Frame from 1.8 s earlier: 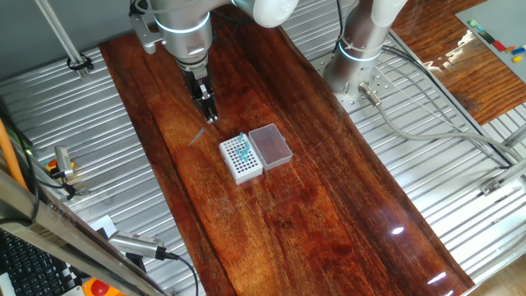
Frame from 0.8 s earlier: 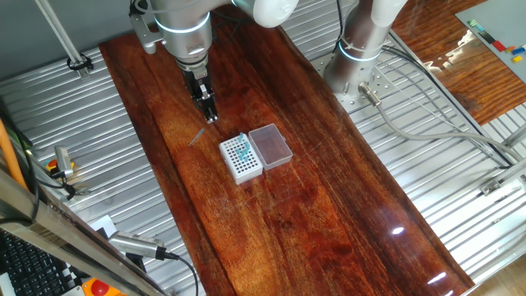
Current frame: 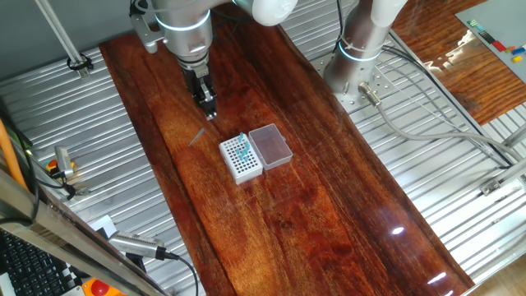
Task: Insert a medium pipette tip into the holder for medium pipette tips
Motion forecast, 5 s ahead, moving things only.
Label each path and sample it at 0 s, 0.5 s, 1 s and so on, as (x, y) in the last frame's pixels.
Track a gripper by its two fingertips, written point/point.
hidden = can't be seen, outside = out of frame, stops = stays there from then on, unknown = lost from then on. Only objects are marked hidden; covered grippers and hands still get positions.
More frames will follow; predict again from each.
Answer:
gripper: (210, 117)/(199, 99) (206, 112)/(203, 106) (205, 109)/(205, 109) (204, 108)/(204, 108) (193, 110)/(193, 110) (184, 111)/(184, 111) (185, 111)/(185, 111) (186, 113)/(186, 113) (189, 122)/(184, 118) stops

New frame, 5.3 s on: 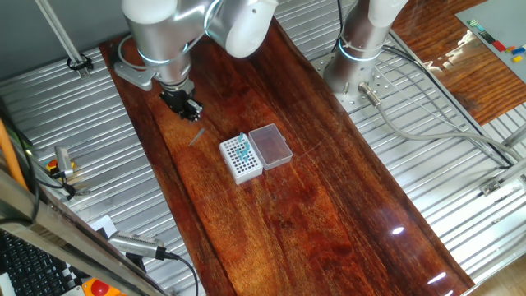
gripper: (190, 121)/(185, 118) (197, 123)/(192, 120) (202, 125)/(196, 122) (201, 125)/(196, 122) (201, 126)/(196, 123) (202, 130)/(197, 127) (206, 131)/(201, 128) stops

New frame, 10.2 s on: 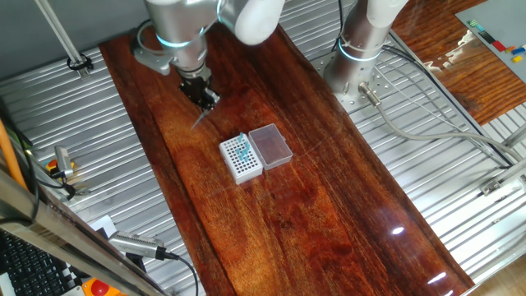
translucent blue pipette tip: (200, 119) (201, 120) (207, 120) (222, 119) (227, 120) (230, 122) (232, 123) (232, 123) (233, 125) (234, 128) (234, 130)
gripper: (206, 112)/(205, 111) (205, 113)/(204, 112) (208, 112)/(207, 111) (228, 108)/(226, 108) (232, 107)/(230, 107) (233, 108)/(232, 107) (234, 109)/(232, 109) (233, 108)/(232, 108) (234, 110)/(233, 110) stops

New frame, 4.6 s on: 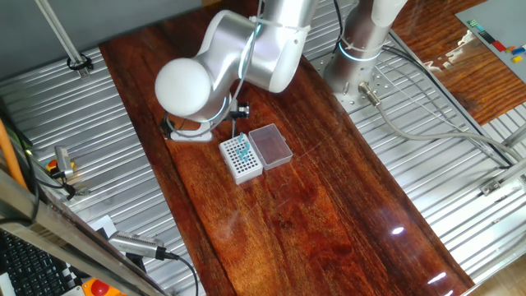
gripper: (235, 113)/(233, 113) (235, 114)/(233, 114) (235, 116)/(233, 116) (234, 116)/(233, 116) (234, 118)/(232, 118) (240, 115)/(227, 115) (247, 110)/(221, 109) (249, 104)/(229, 103) (251, 104)/(232, 100) (247, 105)/(236, 100) (250, 111)/(239, 106)

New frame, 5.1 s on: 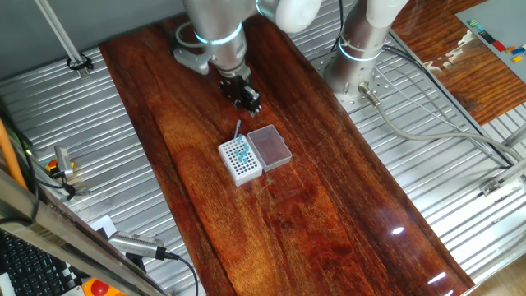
gripper: (251, 114)/(240, 108) (252, 113)/(240, 107) (256, 112)/(245, 107) (256, 116)/(245, 111) (256, 116)/(245, 111) (253, 119)/(241, 115) (251, 119)/(239, 115) (251, 114)/(239, 111) (253, 114)/(237, 111) (249, 117)/(233, 114) (246, 119)/(233, 117)

